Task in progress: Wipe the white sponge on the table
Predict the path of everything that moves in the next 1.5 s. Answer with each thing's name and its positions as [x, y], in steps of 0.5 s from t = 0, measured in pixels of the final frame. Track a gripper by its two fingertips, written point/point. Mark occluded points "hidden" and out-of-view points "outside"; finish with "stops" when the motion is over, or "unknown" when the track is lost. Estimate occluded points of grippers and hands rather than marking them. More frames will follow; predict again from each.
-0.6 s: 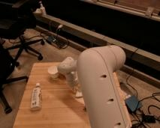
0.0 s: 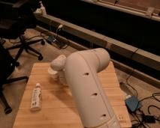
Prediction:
white sponge: [72, 93] hidden hidden [56, 92]
robot's right gripper: [69, 88]/[70, 88] [59, 88]/[59, 87] [52, 91]/[54, 90] [52, 92]/[54, 91]

